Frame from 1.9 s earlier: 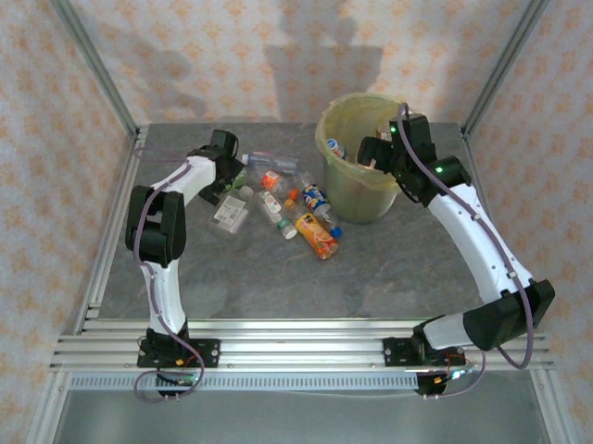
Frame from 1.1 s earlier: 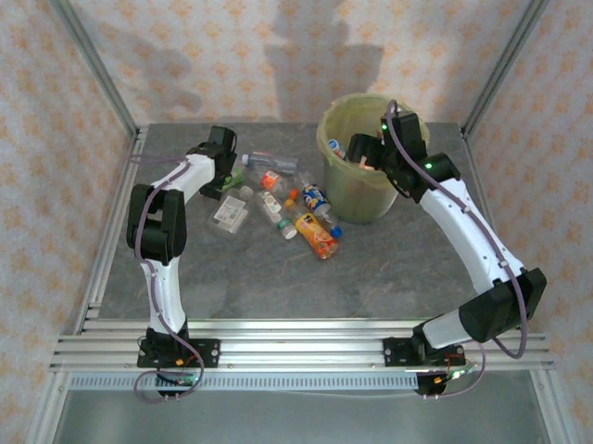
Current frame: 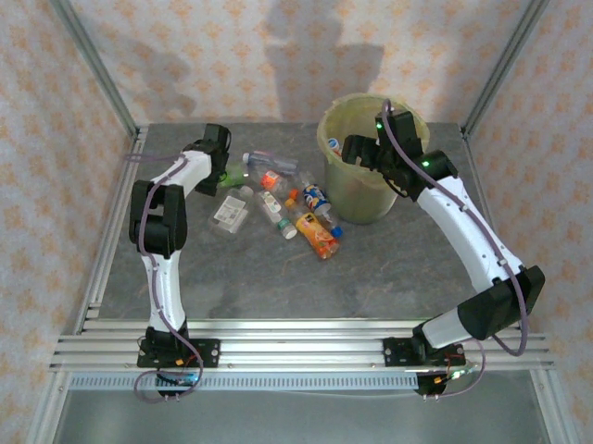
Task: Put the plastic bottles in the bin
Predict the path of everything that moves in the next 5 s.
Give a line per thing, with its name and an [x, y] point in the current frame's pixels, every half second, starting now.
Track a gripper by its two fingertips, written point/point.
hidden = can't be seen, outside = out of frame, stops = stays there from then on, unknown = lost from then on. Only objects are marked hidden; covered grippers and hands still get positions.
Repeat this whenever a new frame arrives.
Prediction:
green-label bottle: [228, 178] [228, 178] [227, 166] [223, 129] [276, 98] [324, 108] [362, 130] [366, 132] stops
robot's left gripper: [207, 187]/[214, 163] [207, 190]/[215, 168] [209, 173]/[215, 159] [198, 135]/[209, 122] [255, 75]/[272, 65] [329, 80]/[348, 78] [350, 105]/[368, 106] [352, 98]/[383, 100] [345, 101]/[376, 102] [273, 86]/[312, 76] [166, 158]/[196, 132]
robot's right gripper: [352, 147]/[388, 154] [351, 144]/[387, 151] [351, 145]/[387, 152] [355, 142]/[392, 150] [388, 136]/[428, 148] [399, 147]/[438, 161] [405, 148]/[445, 164] [405, 149]/[445, 164] [405, 151]/[445, 167] [374, 161]/[415, 169] [308, 188]/[339, 184]

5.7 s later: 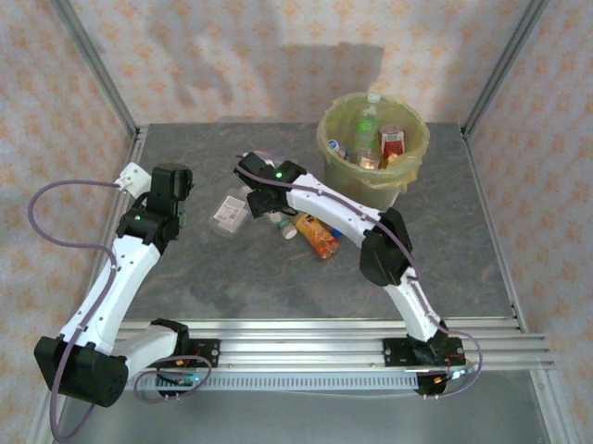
small clear bottle with white and teal label: [275, 214] [276, 213] [275, 213] [273, 212] [270, 199] [284, 152] hidden hidden [387, 142] [381, 146] [371, 154]
robot's left gripper: [142, 205]/[168, 175] [141, 206]/[167, 177] [141, 206]/[167, 177] [141, 206]/[167, 177] [141, 206]/[167, 177] [141, 206]/[168, 177] [143, 206]/[170, 178] [146, 205]/[174, 178] [148, 205]/[176, 179] [149, 205]/[177, 179] [153, 201]/[182, 176]
robot's right gripper: [261, 207]/[285, 198] [263, 204]/[284, 196] [261, 207]/[279, 198] [261, 213]/[280, 204] [261, 207]/[275, 200] [262, 135]/[281, 128] [326, 81]/[348, 79] [382, 104]/[402, 106] [388, 109]/[407, 115] [381, 122]/[399, 128] [376, 120]/[411, 131]

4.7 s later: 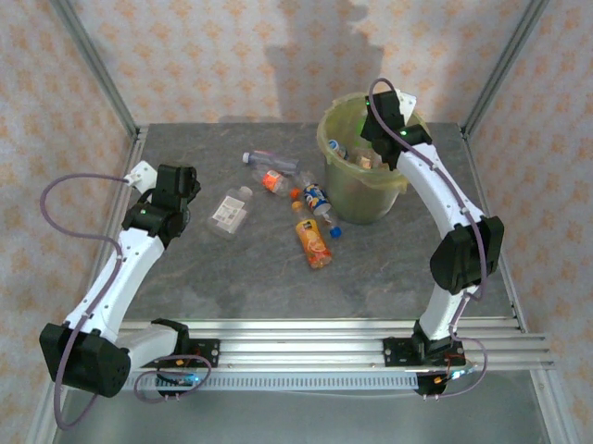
small clear bottle with white and teal label: [378, 148] [369, 155] stops
square clear bottle with white label: [231, 212] [231, 212] [231, 212] [231, 212] [230, 212] [230, 211] [229, 210] [233, 212] [245, 215] [252, 217] [254, 219]
robot's left gripper: [150, 205]/[178, 179] [160, 198]/[190, 175] [183, 204]/[217, 192] [214, 195]/[247, 197] [212, 199]/[243, 207] [214, 204]/[244, 211] [215, 206]/[244, 212] [218, 209]/[248, 212] [236, 211]/[259, 212] [232, 215]/[262, 215] [230, 209]/[262, 213]
robot's right gripper: [377, 125]/[405, 135] [378, 116]/[414, 128] [367, 121]/[405, 130] [374, 133]/[413, 142] stops

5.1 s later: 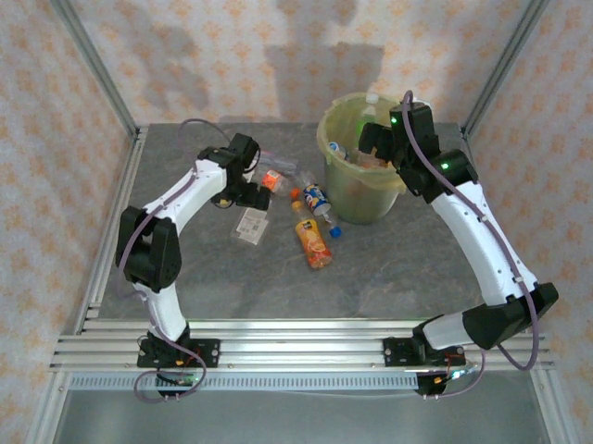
square clear bottle with white label: [254, 219] [255, 220] [256, 222] [255, 222] [254, 223] [253, 223] [252, 222] [251, 206] [282, 155] [331, 103] [368, 116]
robot's left gripper: [228, 201]/[260, 206] [232, 204]/[263, 212] [235, 215]/[265, 225] [237, 212]/[268, 222] [236, 215]/[266, 226] [235, 219]/[265, 229] [237, 226]/[265, 236] [237, 216]/[258, 223] [260, 158]/[285, 167] [319, 110]/[343, 121] [348, 117]/[369, 134]
robot's right gripper: [372, 134]/[410, 144] [372, 134]/[410, 144] [371, 134]/[410, 144] [371, 135]/[410, 144] [371, 135]/[410, 145] [371, 135]/[410, 145] [371, 135]/[410, 145] [372, 135]/[410, 145] [374, 135]/[412, 147] [398, 139]/[436, 154] [401, 142]/[439, 158]

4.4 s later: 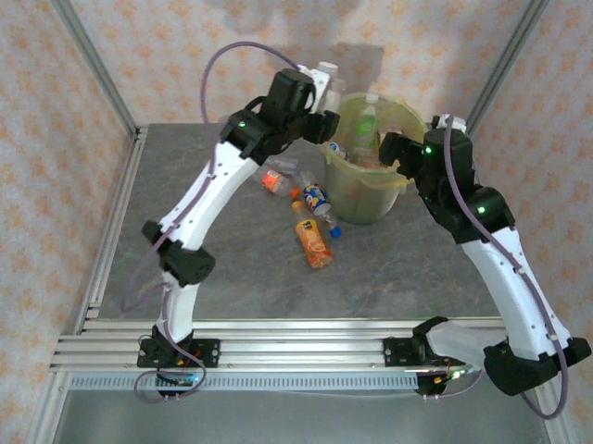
square clear bottle with white label: [323, 100] [360, 113] [376, 133] [379, 146] stops
orange juice bottle: [311, 238] [311, 238] [311, 238] [311, 238] [311, 238] [311, 238] [311, 238] [311, 238] [309, 238] [305, 238] [300, 233]
robot's left gripper: [304, 108]/[330, 118] [346, 117]/[368, 133] [345, 122]/[372, 147] [347, 121]/[373, 147] [305, 96]/[343, 114] [216, 127]/[254, 119] [167, 184]/[197, 161] [154, 197]/[181, 170] stops
robot's right gripper: [393, 139]/[432, 154] [400, 142]/[439, 158] [403, 142]/[441, 158] [403, 142]/[441, 158] [400, 142]/[438, 157] [352, 155]/[393, 158] [299, 202]/[328, 193] [290, 226]/[313, 215] [295, 229]/[315, 220] [290, 235]/[309, 226] [287, 238]/[301, 230]

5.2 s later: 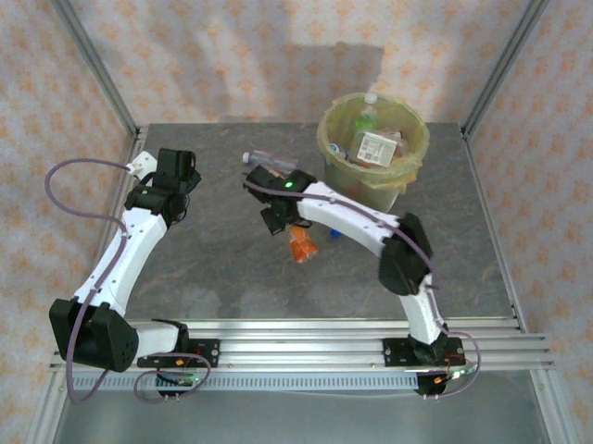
orange juice bottle: [296, 228] [336, 130] [381, 97] [383, 105] [390, 99] [398, 102] [402, 109] [405, 115] [402, 115] [395, 117] [389, 117]
robot's left gripper: [153, 199]/[179, 172] [157, 199]/[184, 173] [168, 216]/[193, 191] [173, 220]/[198, 197] [176, 219]/[201, 197] [176, 211]/[203, 190] [175, 199]/[202, 179] [181, 191]/[210, 173] [186, 190]/[215, 173] stops
robot's right gripper: [278, 224]/[293, 216] [322, 117]/[342, 112] [372, 81]/[392, 82] [378, 89]/[395, 90] [387, 82]/[404, 83] [395, 83]/[411, 85] [400, 97]/[415, 99] [400, 98]/[414, 101] [395, 101]/[414, 103] [389, 106]/[403, 104] [381, 109]/[399, 104]

